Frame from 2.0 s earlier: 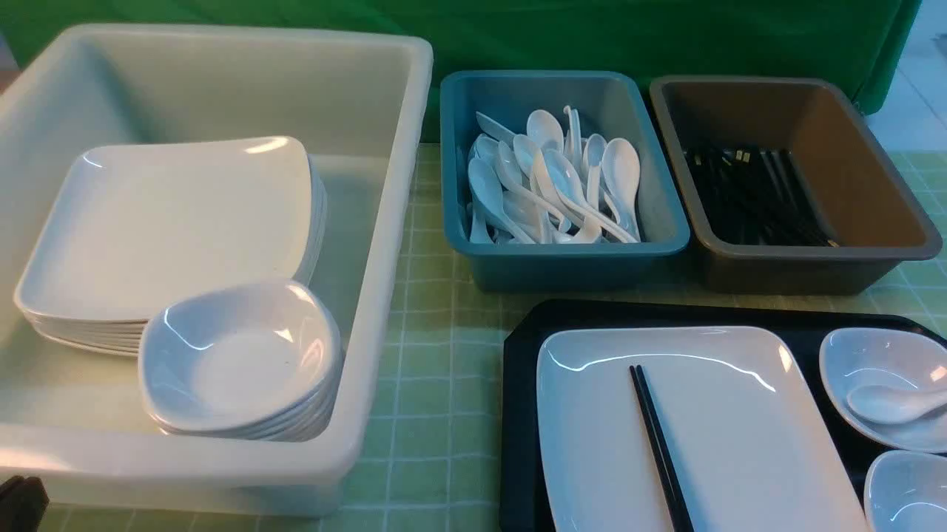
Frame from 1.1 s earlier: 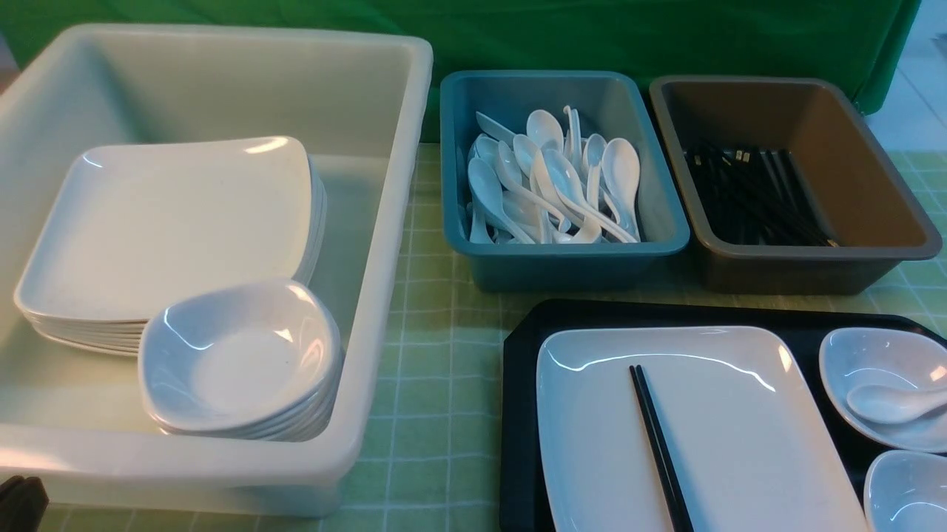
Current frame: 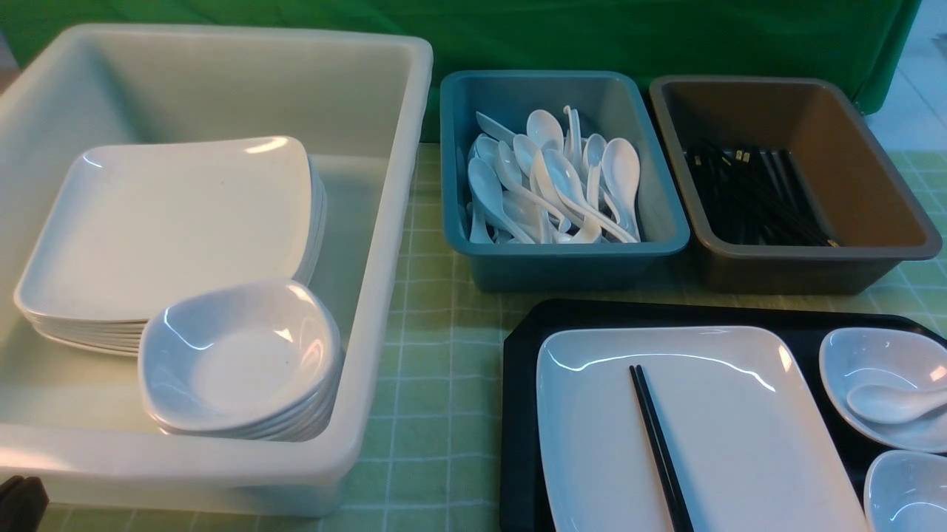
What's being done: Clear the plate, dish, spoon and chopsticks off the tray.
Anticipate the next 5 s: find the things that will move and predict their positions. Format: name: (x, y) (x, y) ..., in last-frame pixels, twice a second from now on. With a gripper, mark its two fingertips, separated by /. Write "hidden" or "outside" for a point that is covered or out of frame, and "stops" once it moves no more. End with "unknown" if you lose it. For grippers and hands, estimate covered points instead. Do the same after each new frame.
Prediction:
pair of black chopsticks: (661, 454) (661, 454) (661, 454) (661, 454) (661, 454) (661, 454) (661, 454) (654, 455) (676, 403) (784, 266) (812, 77)
robot's right gripper: outside outside outside outside outside (805, 509)/(833, 503) outside/(706, 518) outside outside (797, 339)/(814, 335) (799, 90)/(813, 90)

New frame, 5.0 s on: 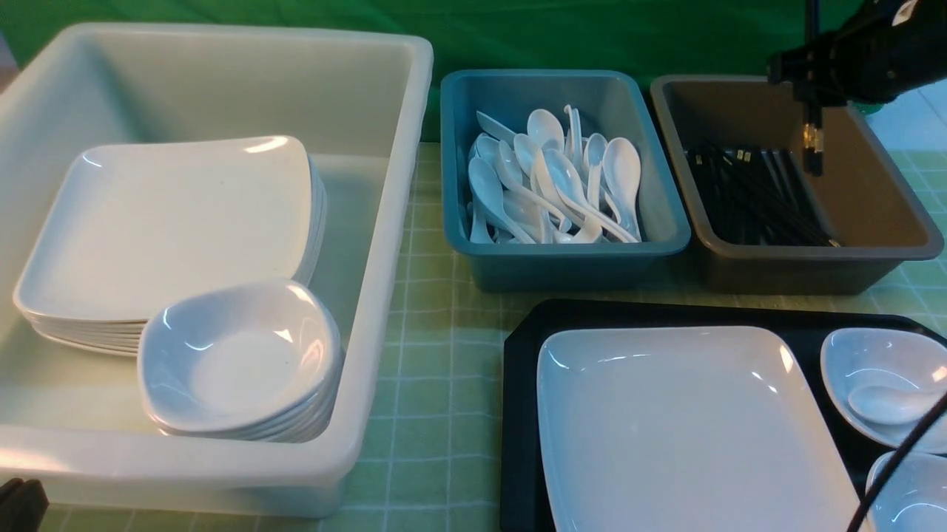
pair of black chopsticks: (812, 77) (727, 170) (733, 191) stops
white soup spoon: (901, 403) (901, 403) (901, 403) (901, 403) (903, 404) (910, 408) (916, 412) hidden (925, 151) (739, 176) (553, 201)
small white dish: (897, 389) (897, 389) (897, 389) (897, 389) (897, 389) (897, 389) (898, 393) (903, 409) stops
robot's right gripper: (799, 90)/(813, 90) (747, 166)/(767, 165) (859, 112)/(867, 110) outside outside outside outside outside outside outside (557, 18)/(590, 20)

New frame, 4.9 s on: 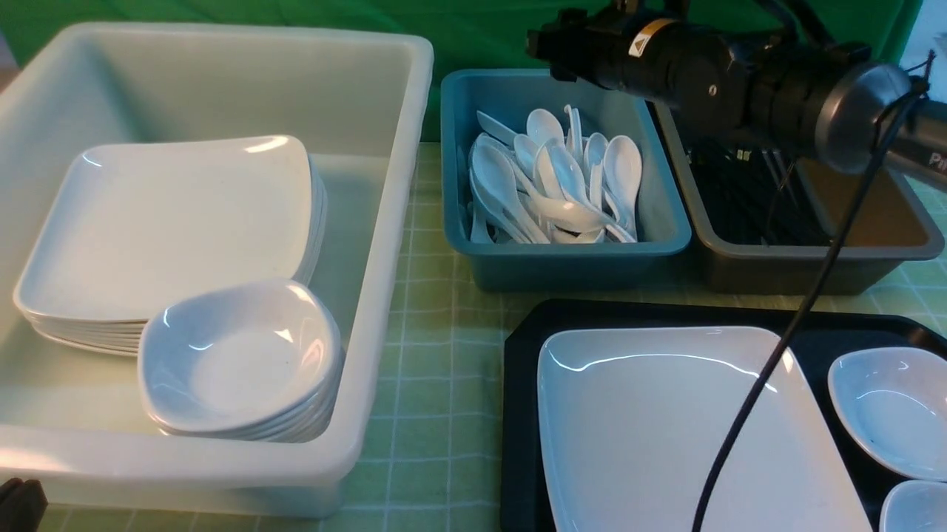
white square plate: (692, 443) (692, 443) (692, 443) (692, 443) (692, 443) (692, 443) (691, 443) (689, 443) (687, 443) (650, 336) (613, 230)
robot's left gripper: (26, 491)/(27, 491) (25, 490)/(27, 490) (24, 489)/(26, 489) (41, 461)/(41, 460) outside (332, 358)/(333, 357) outside outside outside/(615, 531) (599, 503)/(604, 500) (598, 422)/(602, 421)
robot's right gripper: (545, 39)/(579, 43) outside outside outside outside outside outside outside stops

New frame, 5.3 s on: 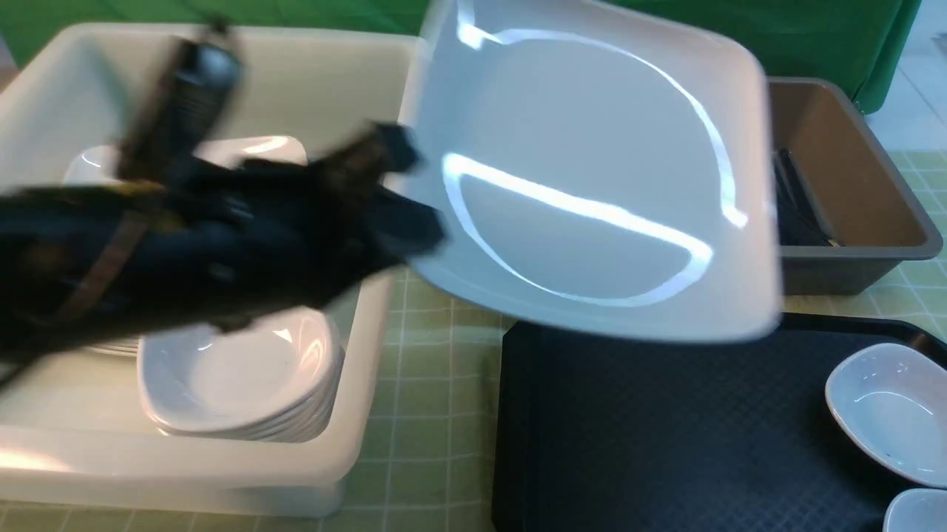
white square plate: (590, 166) (160, 130) (125, 173) (142, 203) (153, 210) (158, 218) stops
robot's left gripper: (423, 225)/(425, 222) (9, 188)/(12, 185) outside outside (25, 272)/(27, 269) (6, 291)/(26, 278) outside/(17, 246) outside (135, 220)/(135, 220) (518, 342)/(524, 342) (662, 481)/(715, 478)

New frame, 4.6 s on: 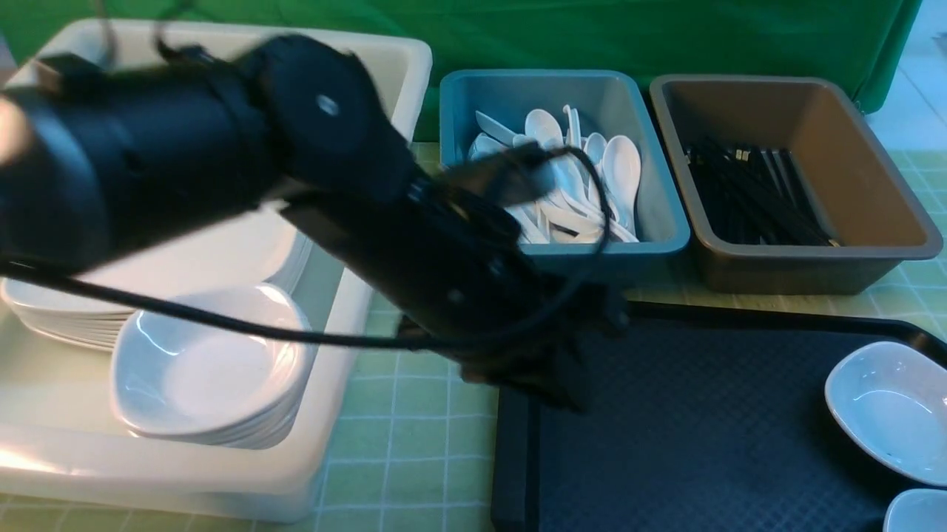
small white dish: (929, 523) (929, 523) (929, 523) (929, 523) (929, 523) hidden hidden hidden hidden (914, 505) (792, 332)
robot's left gripper: (564, 385)/(579, 385) (691, 486)/(746, 484) (751, 464)/(804, 463) (858, 513)/(920, 524) outside (742, 287)/(773, 291) (506, 162)/(508, 162) (329, 238)/(331, 238) (339, 237)/(341, 237) (264, 172)/(265, 172) (76, 162)/(78, 162)
robot's right gripper: outside outside outside outside outside outside outside outside outside outside (765, 350)/(768, 348)

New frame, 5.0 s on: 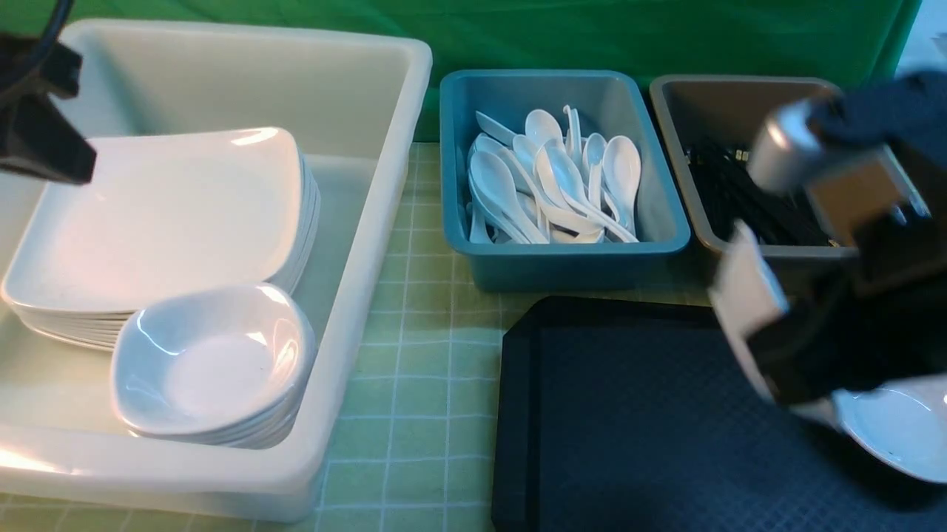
small white dish: (903, 412) (903, 412) (903, 412) (903, 412) (903, 412) (903, 411) (903, 408) (903, 404) (826, 338) (260, 281) (230, 320)
small white dish: (792, 332) (219, 288) (214, 328) (210, 352) stops
robot's left gripper: (76, 162)/(78, 162) outside outside stops
robot's right gripper: (765, 350)/(768, 348) (263, 353)/(263, 348) (206, 407)/(203, 392) (228, 387)/(216, 332) (411, 257)/(411, 206) (846, 317)/(849, 314) (828, 455)/(858, 426) (854, 456)/(865, 443) (792, 363)/(794, 361) (282, 308)/(282, 303) (225, 399)/(223, 387)

